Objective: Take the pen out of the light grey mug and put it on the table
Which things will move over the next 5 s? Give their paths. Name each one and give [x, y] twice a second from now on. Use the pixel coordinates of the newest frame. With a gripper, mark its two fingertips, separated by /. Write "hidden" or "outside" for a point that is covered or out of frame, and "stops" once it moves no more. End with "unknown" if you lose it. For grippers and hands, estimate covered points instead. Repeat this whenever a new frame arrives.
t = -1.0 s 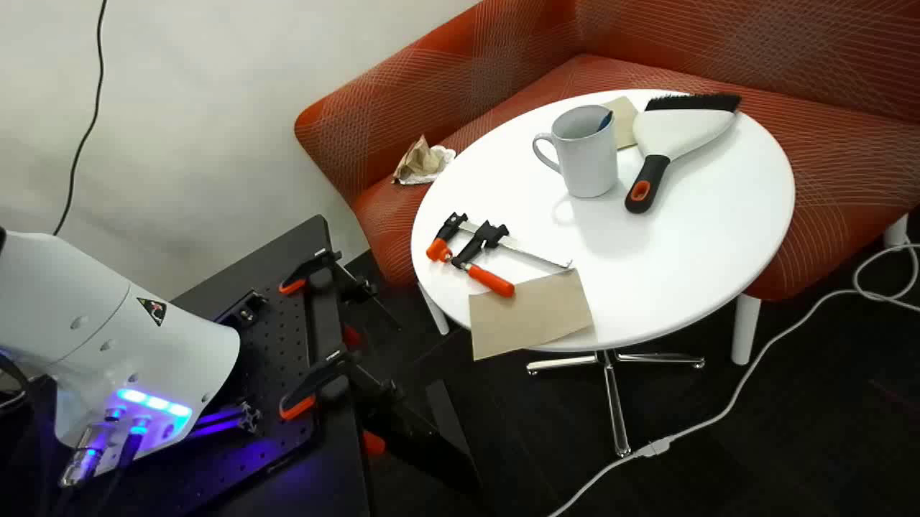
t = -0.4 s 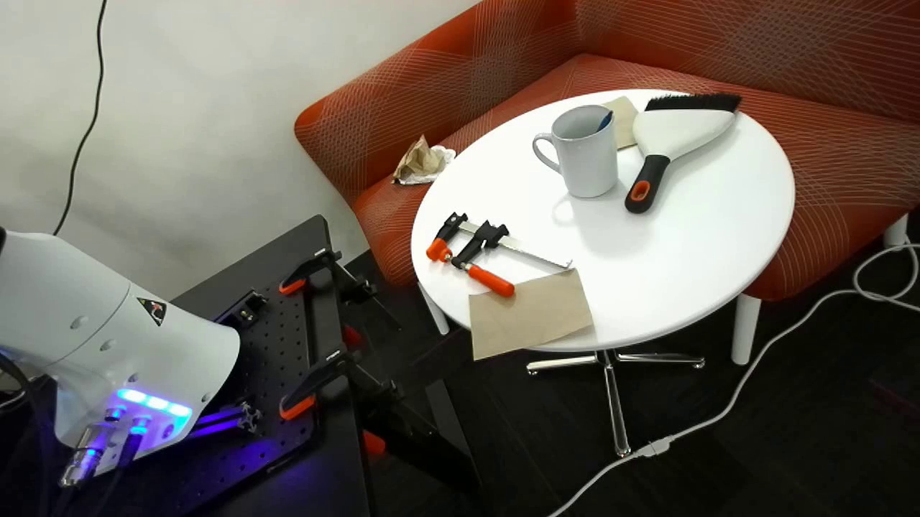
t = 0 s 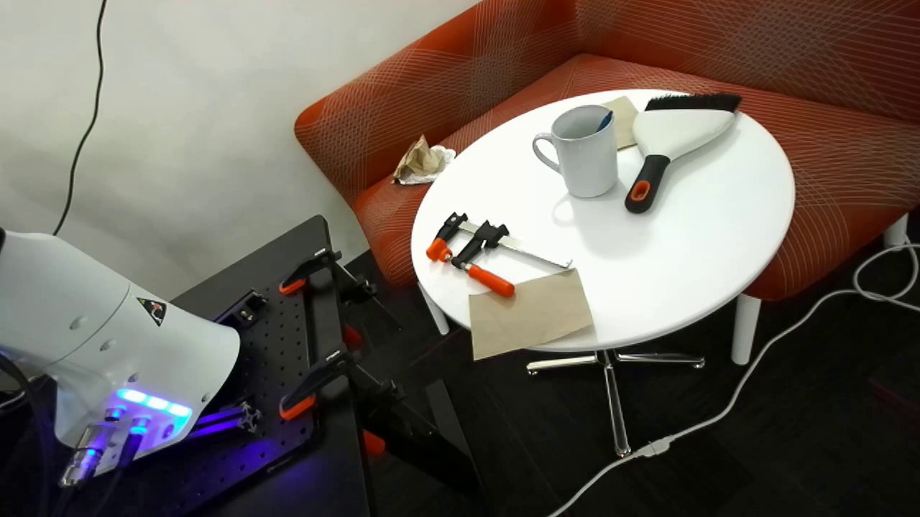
gripper: outside outside outside outside [519, 15]/outside [522, 14]/outside [526, 57]/[522, 32] [554, 88]/[550, 57] [564, 107]/[562, 85] [571, 119]/[569, 101] [578, 127]/[577, 116]

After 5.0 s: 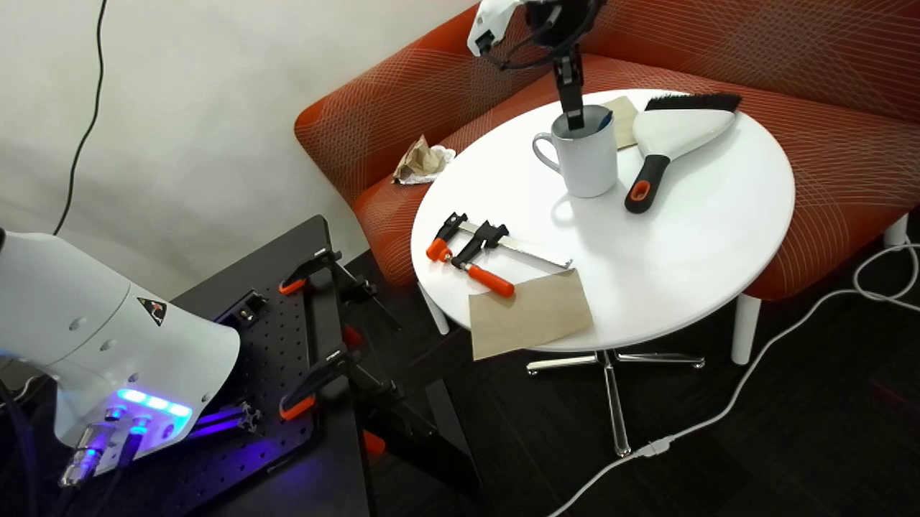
blue pen: [591, 144] [591, 144] [591, 144] [592, 140] [586, 124] [565, 85] [523, 43] [484, 66] [492, 104] [505, 132] [505, 143]
gripper: [578, 127]/[577, 116] [586, 136]/[585, 126] [595, 140]/[593, 130] [596, 135]/[595, 130] [589, 118]/[588, 114] [569, 68]/[569, 64] [518, 10]/[518, 7] [476, 50]/[474, 48] [500, 86]/[497, 85] [510, 124]/[506, 123] [518, 123]/[502, 120]

